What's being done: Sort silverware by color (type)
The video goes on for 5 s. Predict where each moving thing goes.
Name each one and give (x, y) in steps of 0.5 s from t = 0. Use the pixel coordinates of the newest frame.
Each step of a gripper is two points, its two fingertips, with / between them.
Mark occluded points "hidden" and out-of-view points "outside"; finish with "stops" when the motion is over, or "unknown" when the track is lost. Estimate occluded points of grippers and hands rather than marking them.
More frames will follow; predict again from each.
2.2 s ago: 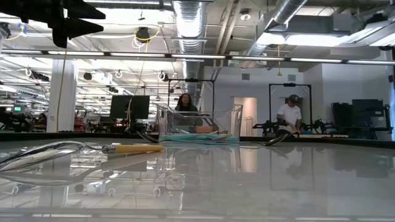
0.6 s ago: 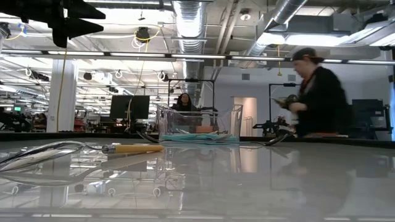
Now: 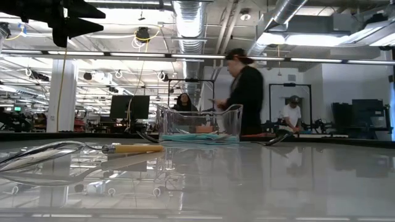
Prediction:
robot's right gripper: outside (222, 11)/(224, 15) (123, 4)/(130, 11) (92, 55)/(100, 59) (101, 75)/(110, 77) (113, 91)/(117, 91) (112, 86)/(113, 89) (113, 87)/(114, 90) (113, 87)/(113, 90) (116, 109)/(113, 110) (119, 111)/(109, 108)

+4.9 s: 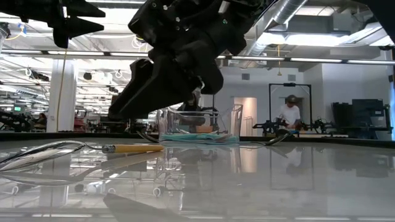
metal spoon with yellow handle: (79, 152) (79, 152) (79, 152) (79, 152) (79, 152) (79, 152) (83, 149) (87, 147) (98, 147) (121, 145) (144, 144)
robot's right gripper: (121, 112)/(112, 109) (112, 105)/(101, 101) (112, 123)/(100, 120) (116, 129)/(104, 128) (124, 137)/(109, 135) (120, 153)/(108, 151) (120, 156)/(116, 156) (121, 156)/(119, 157) (138, 159)/(136, 160) (163, 151)/(161, 153) (169, 153)/(167, 155)

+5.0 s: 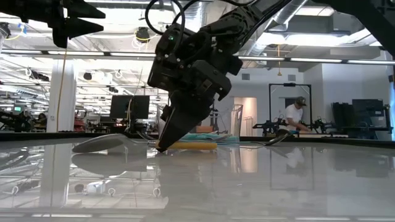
metal spoon with yellow handle: (144, 144) (157, 119) (175, 96) (213, 71) (260, 55) (320, 51) (369, 41) hidden hidden hidden hidden
robot's right gripper: (169, 153)/(167, 155) (170, 120)/(169, 121) (179, 96)/(178, 98) (219, 73)/(217, 74) (259, 57)/(258, 59) (312, 54)/(311, 56) (384, 38)/(382, 43) outside outside outside outside

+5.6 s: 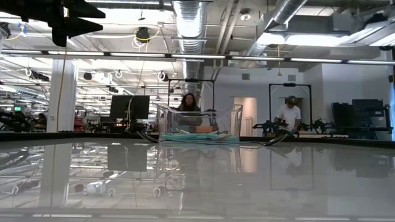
robot's right gripper: outside outside outside outside outside outside outside outside outside (332, 7)/(331, 21) (268, 46)/(271, 48)

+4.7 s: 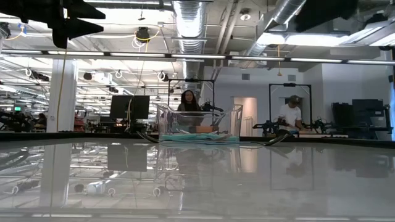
robot's right gripper: (295, 23)/(296, 31) (256, 52)/(259, 53) (243, 77)/(244, 78) (227, 67)/(230, 70) (227, 68)/(231, 71) (227, 68)/(231, 72) (229, 72)/(232, 76) stops

